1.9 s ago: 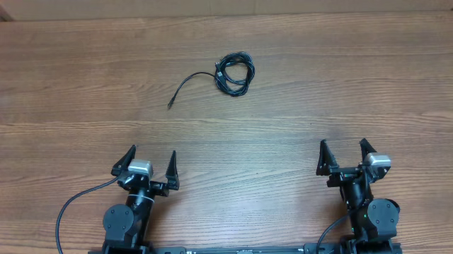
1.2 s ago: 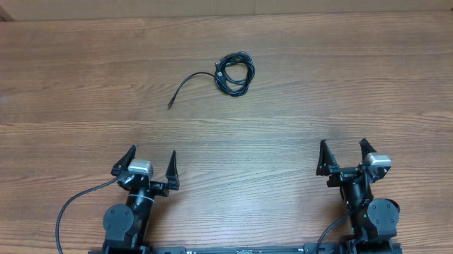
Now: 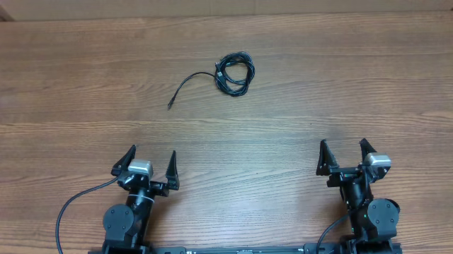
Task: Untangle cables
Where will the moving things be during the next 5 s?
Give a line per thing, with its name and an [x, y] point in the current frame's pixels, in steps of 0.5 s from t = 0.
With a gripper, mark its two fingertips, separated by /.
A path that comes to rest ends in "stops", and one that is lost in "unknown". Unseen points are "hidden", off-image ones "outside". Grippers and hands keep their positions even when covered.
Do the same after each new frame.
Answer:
robot's left gripper: [136, 147]/[174, 152] [136, 147]/[174, 152] [136, 147]/[174, 152] [137, 149]/[174, 155] [136, 151]/[173, 158] [143, 145]/[179, 153] [150, 139]/[183, 147] [157, 138]/[190, 148] [159, 138]/[192, 149] stops

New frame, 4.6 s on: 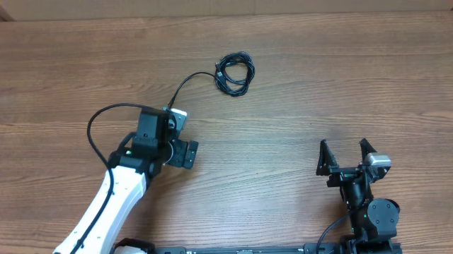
robot's left gripper: [161, 138]/[193, 148] [162, 137]/[194, 147] [162, 136]/[194, 146] [162, 136]/[194, 146] [162, 136]/[194, 146] [163, 135]/[195, 145] [166, 137]/[197, 147] [165, 141]/[197, 150] [165, 141]/[197, 150] [170, 134]/[202, 142] [171, 134]/[202, 141]

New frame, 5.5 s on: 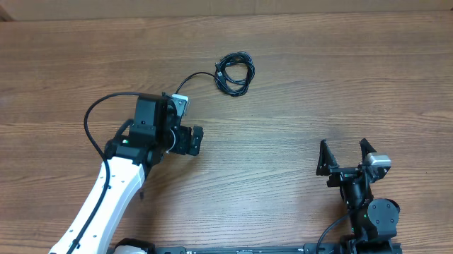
robot's left gripper: [170, 127]/[202, 134] [182, 125]/[214, 135] [192, 118]/[223, 129] [205, 119]/[236, 130] [207, 113]/[238, 123] [214, 96]/[243, 105] [219, 92]/[249, 100] [227, 86]/[257, 94] [233, 73]/[262, 82] [237, 75]/[264, 85] [238, 73]/[265, 84]

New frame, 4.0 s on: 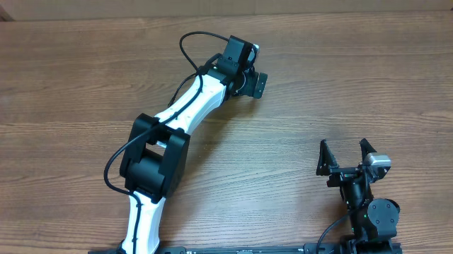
black coiled cable bundle: [231, 75] [231, 75] [231, 75] [231, 75] [231, 75] [231, 75] [229, 76] [224, 80] [208, 104] [192, 128] [191, 134]
robot's left gripper: [233, 73]/[262, 82] [237, 75]/[264, 85] [238, 73]/[265, 84] [238, 74]/[265, 84] [236, 76]/[263, 86] [236, 75]/[263, 85] [244, 78]/[254, 82] [244, 87]/[244, 87] [221, 103]/[221, 103] [205, 130]/[206, 130] [202, 139]/[202, 139]

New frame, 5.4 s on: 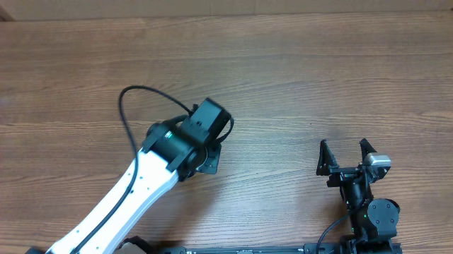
robot's left gripper: [200, 157]/[200, 157] [200, 153]/[200, 153] [200, 153]/[201, 153] [201, 152]/[201, 152] [201, 153]/[201, 153] [202, 151]/[202, 151] [203, 150]/[203, 150] [208, 147]/[208, 147] [211, 146]/[211, 146] [228, 159]/[228, 159] [224, 168]/[224, 168]

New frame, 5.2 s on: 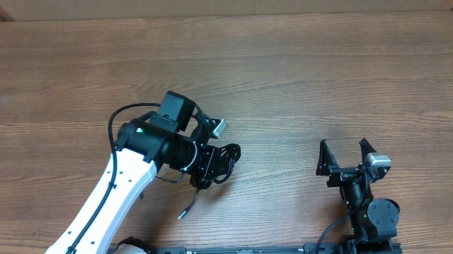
black coiled cable bundle: [215, 166] [221, 161] [230, 152] [234, 143] [228, 142] [232, 146] [239, 151] [244, 154] [246, 153] [235, 156] [211, 167]
robot's left gripper: [225, 170]/[226, 170] [228, 164]/[228, 164] [235, 157]/[235, 157] [240, 139]/[240, 139] [234, 131]/[234, 131] [241, 136]/[241, 136] [249, 143]/[249, 143] [256, 145]/[256, 145] [256, 145]/[256, 145] [241, 163]/[241, 163] [211, 168]/[211, 168]
robot's right gripper: [324, 142]/[361, 140] [301, 158]/[328, 147] [306, 152]/[336, 144] [281, 153]/[297, 142] [271, 160]/[281, 149] [251, 160]/[261, 148] [250, 157]/[260, 148] [252, 155]/[259, 148] [256, 151]/[256, 151] [259, 147]/[259, 147] [258, 146]/[258, 146]

